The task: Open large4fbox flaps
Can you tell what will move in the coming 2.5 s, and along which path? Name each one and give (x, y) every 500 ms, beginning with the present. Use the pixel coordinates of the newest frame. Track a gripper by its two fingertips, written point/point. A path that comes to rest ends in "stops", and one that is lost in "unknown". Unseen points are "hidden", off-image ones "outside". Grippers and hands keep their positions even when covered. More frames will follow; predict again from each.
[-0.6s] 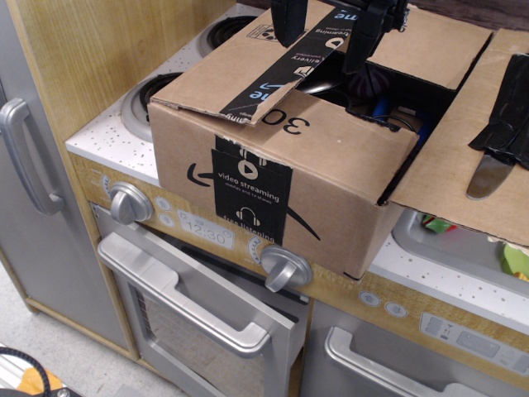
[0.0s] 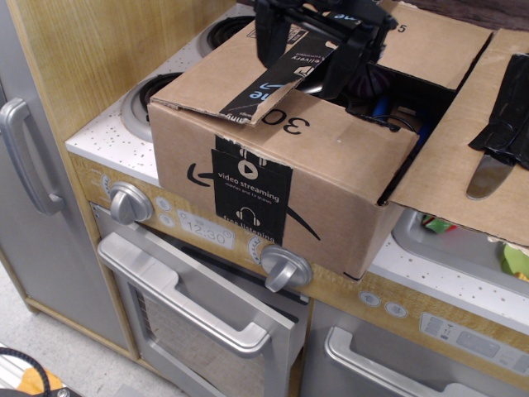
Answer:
cardboard box flap with black tape: (260, 59) (260, 59) (260, 58) (248, 43) (214, 32) (187, 23)
black robot gripper: (269, 66)/(328, 98) (246, 88)/(296, 126) (230, 78)/(266, 127) (223, 37)/(260, 89) outside outside

